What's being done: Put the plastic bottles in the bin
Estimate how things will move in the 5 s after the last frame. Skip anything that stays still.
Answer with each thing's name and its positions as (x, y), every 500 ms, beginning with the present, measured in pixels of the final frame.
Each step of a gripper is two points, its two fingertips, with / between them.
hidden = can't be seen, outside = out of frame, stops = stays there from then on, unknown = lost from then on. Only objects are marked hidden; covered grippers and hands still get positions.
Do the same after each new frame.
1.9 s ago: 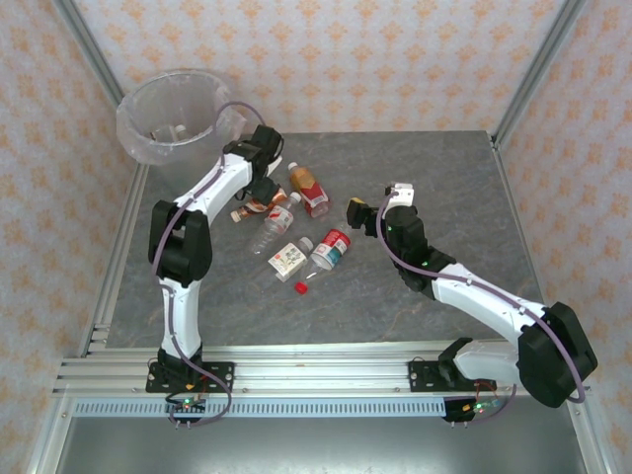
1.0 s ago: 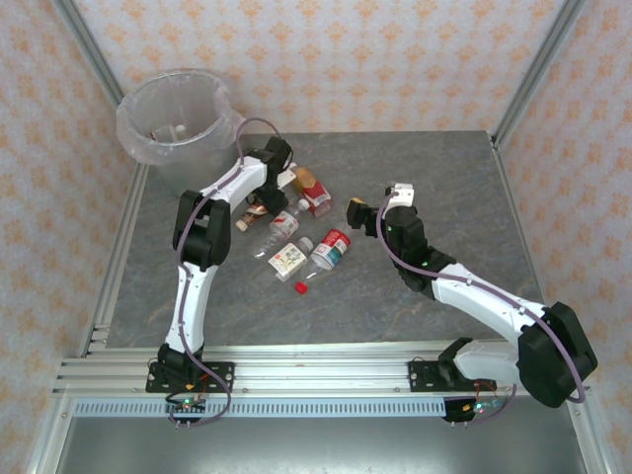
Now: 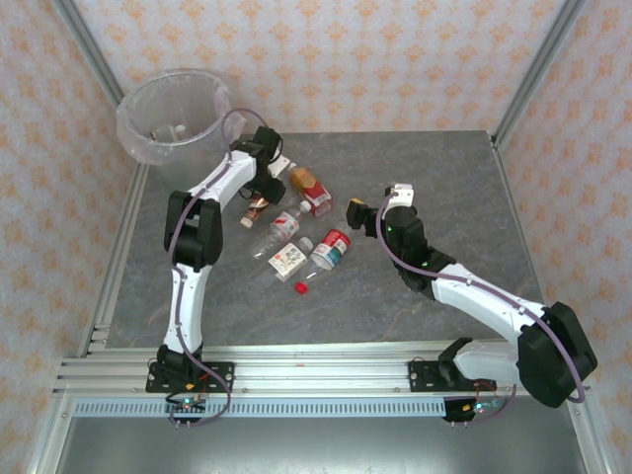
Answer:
small brown-label bottle: (260, 201) (264, 187) (267, 172) (263, 153) (247, 125) (223, 108) (183, 86) (159, 76) (167, 106) (177, 115) (188, 124)
robot's left gripper: (260, 190)/(274, 198) (260, 175)/(275, 182) (264, 157)/(280, 163) (261, 138)/(277, 143) (237, 109)/(257, 111) (204, 94)/(226, 92) (153, 77)/(176, 70) (132, 65)/(153, 57) (147, 97)/(167, 91) (154, 109)/(176, 102) (153, 115)/(185, 104)
robot's right gripper: (357, 201)/(391, 203) (350, 208)/(384, 208) (343, 213)/(376, 210) (336, 214)/(368, 210) (337, 214)/(368, 209) (340, 207)/(372, 204) (342, 205)/(374, 202) (344, 203)/(377, 201) (345, 204)/(378, 202) (342, 210)/(374, 208) (341, 211)/(374, 208)

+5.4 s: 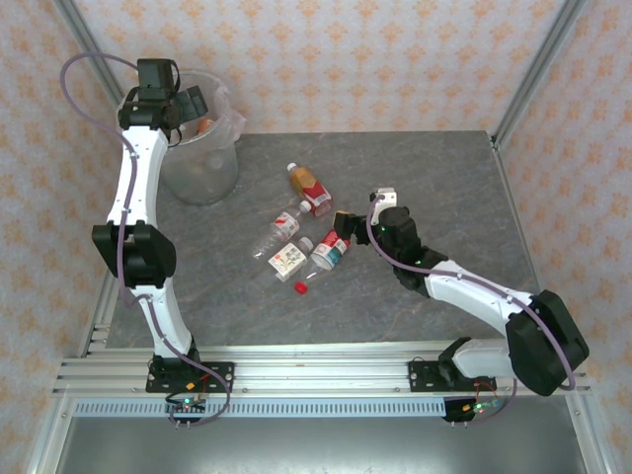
clear bottle with red cap: (327, 254) (327, 254) (327, 254) (327, 254) (327, 255) (335, 261) (340, 261) (341, 255) (343, 244) (343, 224) (338, 215)
robot's left gripper: (159, 114)/(192, 101) (153, 96)/(190, 79) (175, 113)/(208, 96) (196, 143)/(228, 128) (201, 170)/(231, 154) (202, 174)/(232, 158) (204, 178)/(233, 162) (223, 180)/(252, 167) (265, 196)/(293, 191) (309, 212)/(333, 223) (326, 219)/(349, 241)
robot's right gripper: (341, 213)/(373, 210) (339, 213)/(371, 210) (337, 216)/(370, 214) (332, 232)/(364, 232) (327, 231)/(358, 240) (334, 240)/(359, 249) (340, 240)/(358, 248) (348, 234)/(365, 242) (343, 214)/(358, 220) (346, 194)/(358, 202) (338, 187)/(349, 193)

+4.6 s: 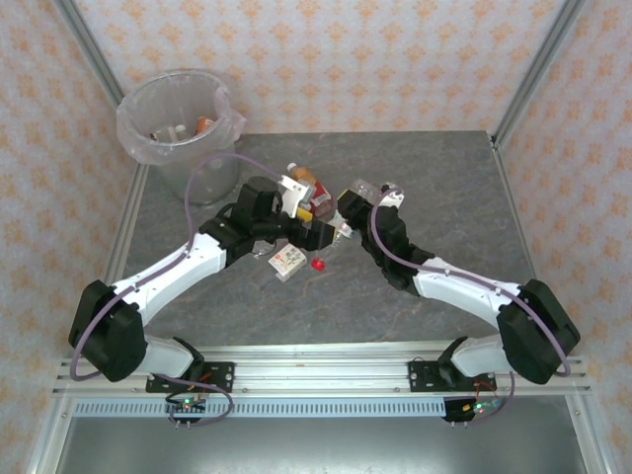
clear bottle with red cap: (345, 220) (337, 214) (337, 213) (326, 210) (314, 208) (297, 189) (270, 141) (226, 95) (168, 63) (154, 94) (175, 153)
robot's left gripper: (312, 216)/(336, 230) (328, 220)/(349, 241) (334, 222)/(349, 235) (331, 217)/(345, 229) (311, 215)/(326, 223) (295, 197)/(311, 203) (267, 149)/(287, 151) (224, 107)/(248, 105) (147, 68)/(173, 61) (143, 95)/(165, 88) (141, 111)/(172, 98)
robot's right gripper: (347, 192)/(359, 199) (337, 185)/(348, 192) (337, 184)/(351, 194) (347, 178)/(367, 194) (360, 174)/(380, 193) (361, 180)/(384, 198) (356, 191)/(382, 205) (349, 195)/(375, 208) (350, 195)/(376, 207) (354, 197)/(380, 208) (355, 198)/(381, 209)

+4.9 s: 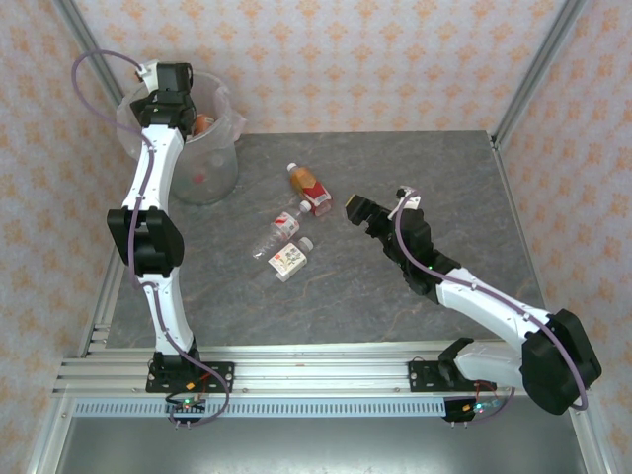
clear square bottle with white label: (282, 265) (282, 265) (282, 265) (282, 265) (282, 265) (282, 265) (282, 265) (294, 262) (297, 260) (299, 258) (301, 257)
clear water bottle with red-white label and white cap: (279, 230) (279, 230) (279, 230) (279, 230) (279, 230) (279, 230) (279, 230) (275, 226) (273, 224) (270, 222) (268, 219)
robot's left gripper: (141, 109)/(170, 97) (145, 108)/(180, 92) (157, 96)/(192, 78) (181, 108)/(216, 91) (217, 144)/(254, 136) (232, 208)/(266, 206) (248, 271)/(281, 269) (263, 279)/(296, 283) (273, 268)/(307, 270) (278, 268)/(312, 268) (279, 259)/(313, 257)
robot's right gripper: (355, 198)/(381, 209) (355, 198)/(383, 208) (354, 200)/(381, 209) (359, 199)/(387, 211) (358, 202)/(386, 214) (341, 206)/(369, 216) (337, 206)/(365, 217) (336, 205)/(364, 216) (338, 206)/(365, 217) (342, 207)/(369, 218) (344, 208)/(371, 219)

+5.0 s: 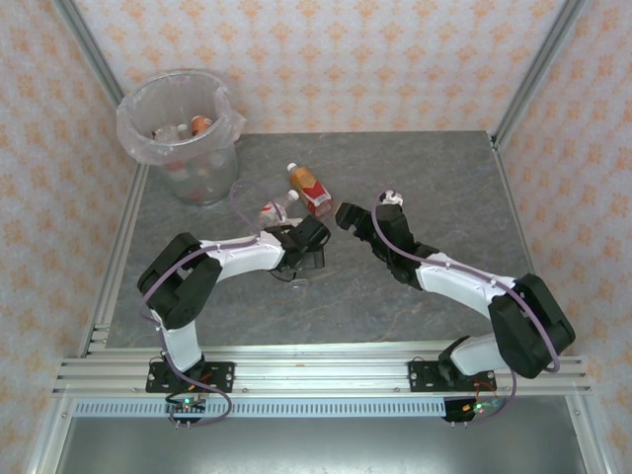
clear square bottle with white label: (301, 257) (301, 254) (302, 248) (301, 233) (297, 211) (293, 189) (258, 152) (214, 106) (175, 69) (178, 77) (190, 94)
robot's left gripper: (279, 260)/(313, 257) (285, 252)/(310, 250) (288, 250)/(309, 249) (292, 238)/(314, 237) (295, 223)/(317, 223) (284, 194)/(307, 193) (246, 155)/(269, 151) (201, 115)/(226, 108) (156, 74)/(180, 64) (169, 88)/(187, 75) (182, 101)/(206, 76)
robot's right gripper: (344, 208)/(371, 219) (344, 208)/(372, 218) (344, 208)/(372, 218) (345, 209)/(373, 220) (344, 205)/(372, 214) (334, 208)/(363, 213) (321, 207)/(350, 206) (321, 207)/(350, 206) (322, 204)/(352, 206) (326, 202)/(355, 207) (332, 207)/(362, 212)

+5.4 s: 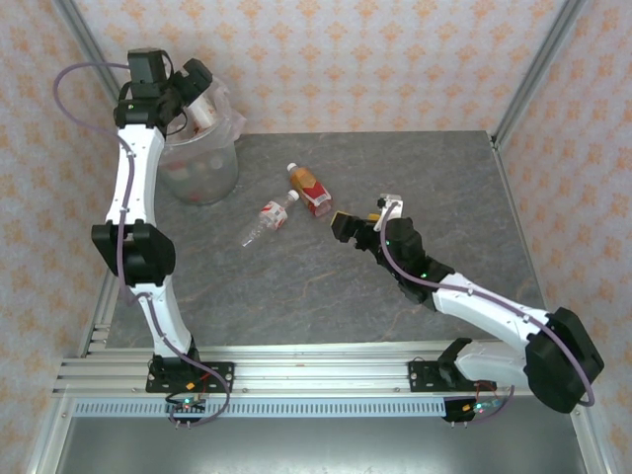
clear square bottle with white label: (199, 109) (199, 109) (200, 109) (200, 110) (200, 110) (200, 110) (197, 113) (194, 121) (192, 128) stops
robot's left gripper: (175, 100)/(200, 74) (181, 114)/(212, 95) (225, 147)/(260, 141) (235, 169)/(272, 173) (238, 186)/(273, 197) (244, 206)/(276, 218) (253, 226)/(283, 235) (255, 217)/(284, 227) (258, 218)/(283, 228) (261, 218)/(280, 224) (259, 219)/(277, 225)

